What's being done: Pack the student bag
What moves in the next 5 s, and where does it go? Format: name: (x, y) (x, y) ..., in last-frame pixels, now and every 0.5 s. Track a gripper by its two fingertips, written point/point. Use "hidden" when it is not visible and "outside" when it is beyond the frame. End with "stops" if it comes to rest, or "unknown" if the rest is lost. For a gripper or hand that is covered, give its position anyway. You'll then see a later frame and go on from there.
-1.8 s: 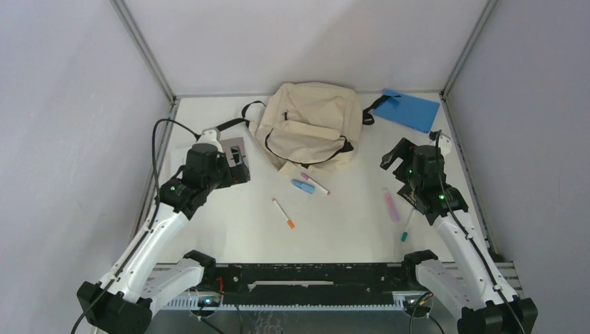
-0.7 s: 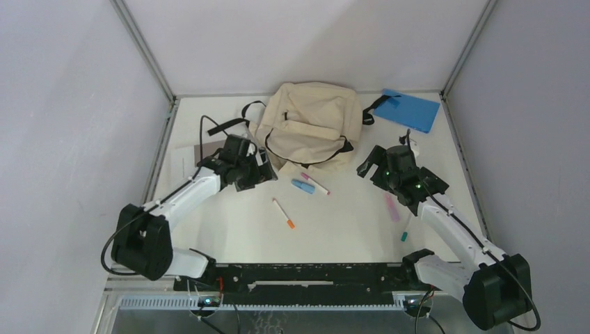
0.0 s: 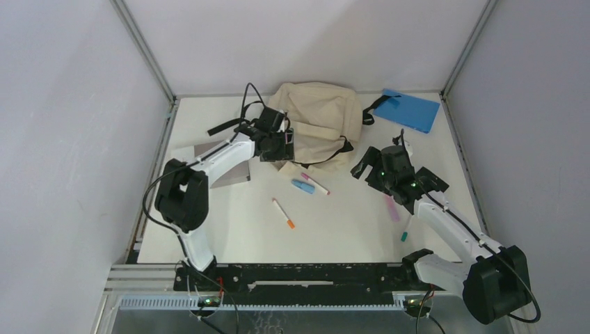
beige backpack: (309, 125) (310, 125) (311, 125) (312, 129) (318, 135) (321, 139) (321, 141) stops
white marker with pink cap: (315, 184) (315, 184) (315, 184) (315, 184) (313, 188) (311, 192) (311, 193) stops
robot's left gripper: (276, 160)/(293, 159) (285, 163)/(296, 163) (292, 168)/(292, 168) (290, 170)/(290, 170) (290, 174)/(290, 174) (286, 174)/(286, 174) (266, 167)/(283, 166) (230, 164)/(249, 157) (226, 172)/(246, 163) (226, 172)/(247, 162) (226, 176)/(244, 167)
robot's right gripper: (353, 171)/(374, 182) (359, 168)/(379, 179) (344, 148)/(363, 158) (347, 148)/(354, 153) (356, 166)/(356, 166) (351, 176)/(351, 176) (339, 169)/(356, 171) (291, 171)/(308, 159) (294, 178)/(303, 168) (302, 166)/(302, 166) (318, 134)/(318, 134)

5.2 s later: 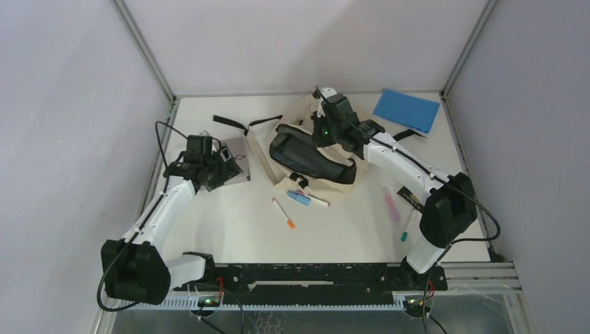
grey and white book: (210, 165) (210, 165) (210, 165) (207, 166) (203, 167) (202, 167) (202, 167) (202, 167) (202, 167) (203, 174) (205, 196)
robot's left gripper: (223, 182)/(240, 171) (212, 177)/(231, 166) (227, 157)/(245, 153) (234, 163)/(246, 162) (237, 160)/(237, 160) (233, 156)/(233, 156) (187, 170)/(207, 158) (173, 174)/(191, 158) (182, 142)/(195, 126) (209, 153)/(225, 141) (212, 162)/(230, 149)
robot's right gripper: (313, 139)/(313, 139) (288, 156)/(305, 151) (307, 157)/(325, 156) (306, 162)/(324, 161) (304, 164)/(322, 162) (305, 167)/(323, 166) (283, 161)/(299, 163) (256, 164)/(272, 165) (258, 174)/(274, 175) (256, 176)/(272, 177) (250, 182)/(265, 185)

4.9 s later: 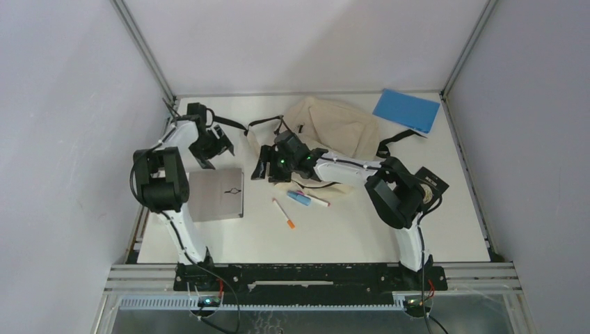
grey and white book: (205, 196) (205, 196) (200, 194) (201, 192) (203, 190) (204, 190) (204, 189) (205, 190) (207, 192) (215, 186) (234, 169)
robot's left gripper: (215, 167)/(232, 155) (180, 184)/(198, 166) (188, 202)/(205, 184) (190, 200)/(207, 183) (193, 198)/(210, 182) (194, 198)/(211, 182) (195, 197)/(212, 182) (195, 197)/(213, 182) (196, 198)/(214, 183) (195, 190)/(213, 175) (198, 190)/(216, 173)
robot's right gripper: (252, 178)/(268, 180) (235, 193)/(249, 196) (230, 190)/(235, 191) (238, 186)/(238, 186) (235, 158)/(244, 162) (232, 160)/(241, 163) (229, 159)/(237, 162) (235, 162)/(235, 162) (245, 169)/(245, 169) (245, 161)/(245, 161) (268, 143)/(268, 143)

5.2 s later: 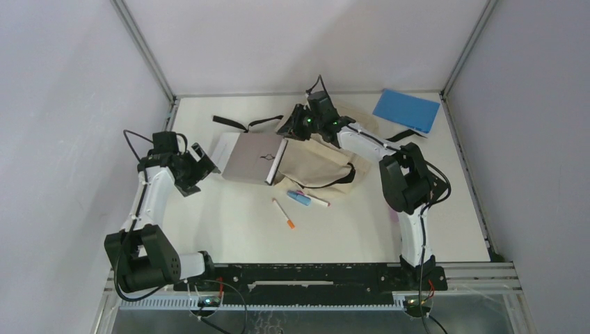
grey and white book: (246, 158) (249, 161) (243, 161) (237, 162) (234, 160) (242, 151) (252, 141) (251, 146) (250, 151) (248, 150) (245, 134)
robot's left gripper: (200, 188)/(218, 172) (204, 189)/(221, 172) (209, 191)/(226, 174) (210, 191)/(227, 174) (211, 191)/(227, 174) (215, 160)/(236, 150) (210, 157)/(238, 164) (225, 157)/(248, 174) (230, 152)/(248, 168) (237, 159)/(242, 164) (224, 141)/(234, 146)
robot's right gripper: (278, 133)/(283, 135) (285, 148)/(301, 158) (268, 140)/(282, 150) (259, 145)/(272, 155) (264, 150)/(265, 151) (283, 131)/(285, 133) (295, 130)/(296, 132) (297, 129)/(298, 132) (293, 136)/(294, 139) (291, 135)/(294, 142) (329, 114)/(338, 125)

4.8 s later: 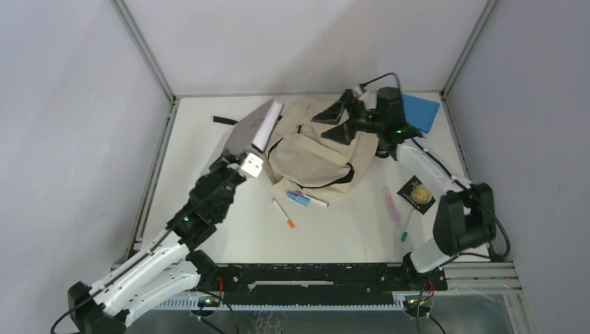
grey and white book: (244, 140) (247, 120) (260, 131) (274, 142) (283, 143) (290, 129) (296, 115) (287, 116) (271, 120) (255, 122) (248, 134)
robot's left gripper: (227, 149)/(236, 154) (237, 133)/(246, 138) (266, 151)/(269, 154) (269, 157)/(270, 160) (265, 149)/(270, 158) (226, 134)/(245, 137) (244, 157)/(252, 144) (253, 148)/(254, 136) (258, 143)/(260, 137) (241, 134)/(244, 129) (236, 144)/(240, 134)
robot's right gripper: (313, 119)/(321, 134) (323, 133)/(331, 137) (313, 154)/(318, 143) (303, 162)/(301, 148) (297, 146)/(296, 144) (314, 124)/(316, 130) (309, 115)/(310, 122) (300, 115)/(299, 122) (285, 124)/(284, 130) (289, 132)/(292, 147) (297, 156)/(318, 144)

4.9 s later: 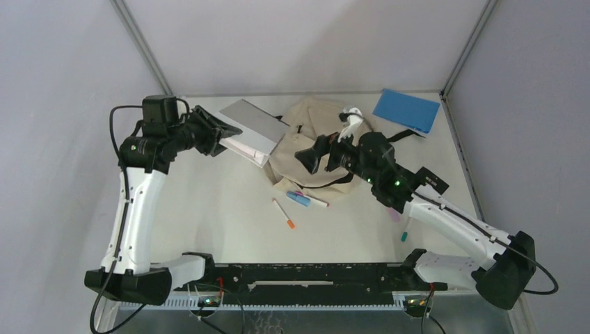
grey and white book: (248, 133) (253, 145) (258, 157) (260, 159) (260, 160) (284, 144) (287, 134) (287, 126) (277, 127) (264, 131) (255, 139)
robot's left gripper: (235, 140)/(240, 131) (240, 161)/(244, 151) (242, 161)/(246, 151) (244, 163)/(248, 152) (243, 167)/(252, 140) (232, 151)/(241, 131) (240, 172)/(250, 166) (245, 169)/(253, 167) (249, 168)/(254, 163) (247, 156)/(248, 153) (243, 156)/(243, 156)
robot's right gripper: (298, 152)/(318, 143) (289, 177)/(306, 154) (276, 186)/(289, 159) (265, 180)/(278, 154) (271, 170)/(277, 159) (297, 146)/(301, 140) (303, 135)/(304, 131) (307, 121)/(306, 123) (302, 117)/(299, 121) (282, 129)/(279, 133) (280, 133)/(279, 144)

